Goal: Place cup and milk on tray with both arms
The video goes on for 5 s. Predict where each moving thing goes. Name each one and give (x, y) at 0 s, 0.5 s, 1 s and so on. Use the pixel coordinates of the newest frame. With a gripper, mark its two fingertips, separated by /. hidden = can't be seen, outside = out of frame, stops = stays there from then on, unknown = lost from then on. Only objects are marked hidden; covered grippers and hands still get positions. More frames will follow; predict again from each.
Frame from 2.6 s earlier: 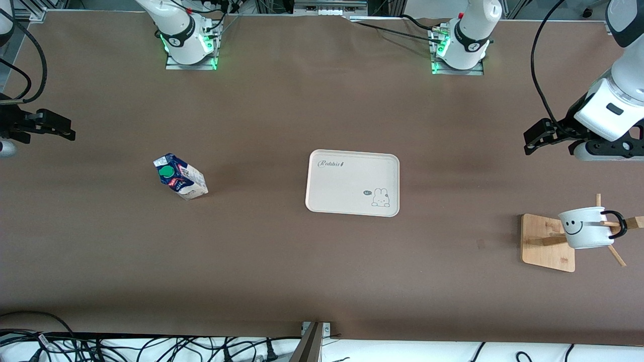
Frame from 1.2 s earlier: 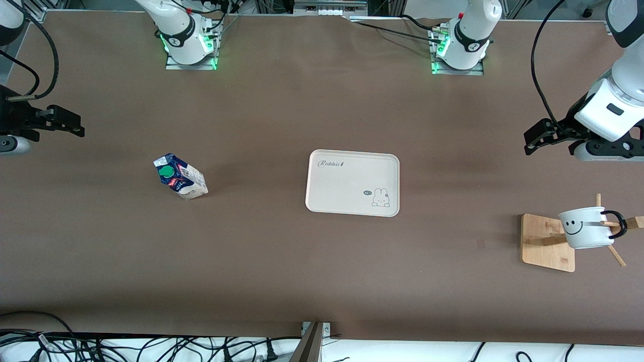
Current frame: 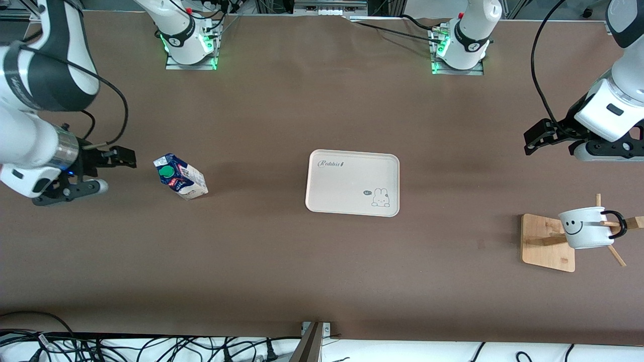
robot's right gripper: (97, 172)/(132, 164) (135, 185)/(167, 175) (139, 189)/(170, 178) (142, 189)/(173, 179) (144, 189)/(174, 179) (147, 188)/(176, 177) (153, 184)/(182, 174) (154, 181)/(183, 170) (156, 177)/(184, 167) stops

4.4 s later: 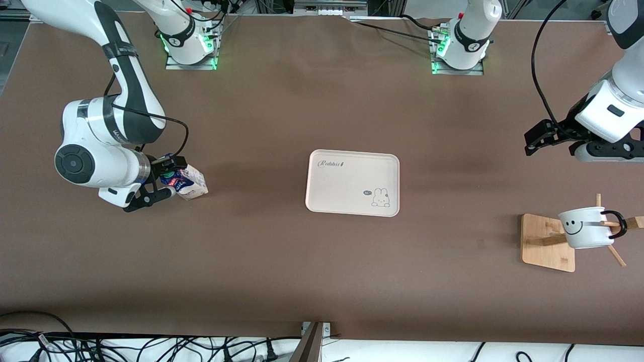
blue and white milk carton: (181, 177) (181, 177) (181, 177) (181, 178) (178, 178) (174, 186) (203, 176) (234, 166) (266, 159) (296, 164) (312, 169)
robot's left gripper: (529, 152)/(569, 152) (529, 152)/(569, 152) (527, 152)/(567, 152) (527, 152)/(568, 152) (527, 152)/(567, 152) (527, 152)/(568, 152) (527, 152)/(568, 152) (529, 153)/(569, 153) (532, 154)/(572, 154) (549, 168)/(589, 166) (569, 145)/(610, 142)
robot's right gripper: (153, 176)/(181, 167) (155, 175)/(182, 165) (160, 174)/(180, 166) (163, 173)/(177, 168) (165, 173)/(175, 169) (158, 176)/(169, 173) (165, 167)/(176, 165) (218, 151)/(230, 150) (254, 139)/(266, 137) (290, 145)/(302, 145) (304, 154)/(315, 155)

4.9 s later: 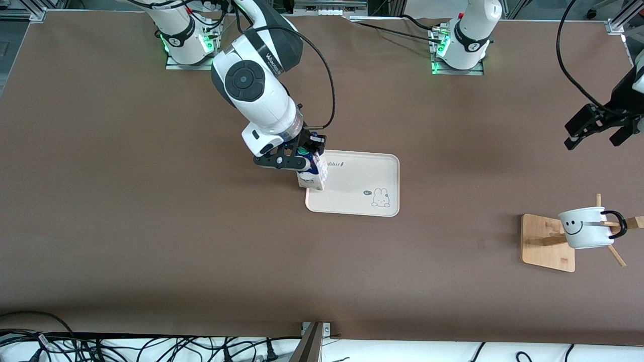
blue and white milk carton: (311, 169) (319, 168) (324, 167) (328, 173) stops
robot's left gripper: (569, 147)/(611, 144) (556, 165)/(595, 162) (543, 190)/(578, 187) (539, 197)/(572, 194) (542, 212)/(577, 210) (545, 220)/(581, 218) (544, 221)/(580, 219) (545, 216)/(580, 215) (556, 216)/(582, 215) (563, 217)/(578, 216) (566, 217)/(569, 217)
robot's right gripper: (303, 152)/(315, 153) (312, 152)/(323, 153) (319, 149)/(330, 149) (322, 161)/(333, 160) (319, 165)/(329, 164) (315, 168)/(330, 166) (310, 167)/(339, 164) (308, 162)/(339, 158) (262, 153)/(296, 153) (201, 167)/(237, 171) (127, 168)/(165, 173)

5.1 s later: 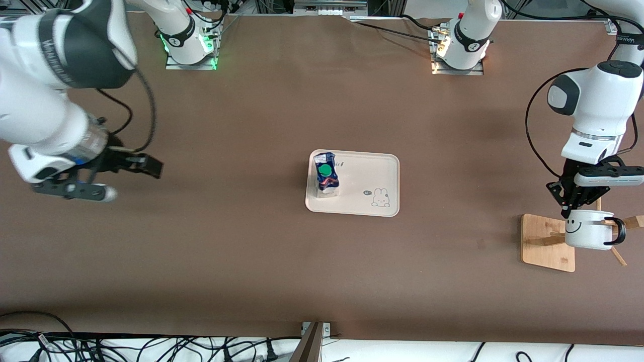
white smiley mug: (591, 229) (575, 231) (534, 228) (492, 217) hidden hidden hidden hidden hidden hidden hidden
robot's left gripper: (566, 217)/(569, 217) (554, 218)/(557, 218) (514, 215)/(517, 215) (465, 195)/(467, 195) (411, 182)/(414, 183) (387, 169)/(389, 169) (378, 162)/(380, 163) (378, 158)/(380, 159) (377, 158)/(379, 159) (372, 158)/(381, 160) (360, 159)/(387, 164)
robot's right gripper: (119, 169)/(157, 175) (76, 168)/(112, 178) (68, 163)/(105, 174) (67, 164)/(104, 174) (52, 162)/(89, 171) (36, 157)/(76, 164) (19, 142)/(60, 149) (15, 153)/(58, 151) (29, 149)/(70, 151) (31, 146)/(72, 149) (32, 143)/(73, 146)

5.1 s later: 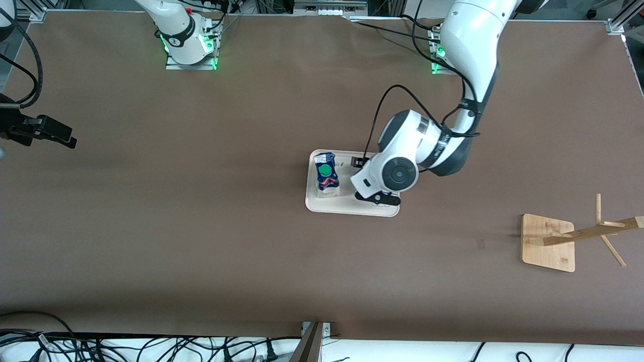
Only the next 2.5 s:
robot's left gripper: (361, 161)/(388, 165) (416, 173)/(447, 173) (500, 158)/(534, 154) (527, 144)/(565, 138) stops
robot's right gripper: (33, 142)/(73, 145) (35, 141)/(76, 144) (40, 142)/(81, 144) (48, 150)/(88, 151) (44, 155)/(85, 155) (46, 143)/(87, 144)

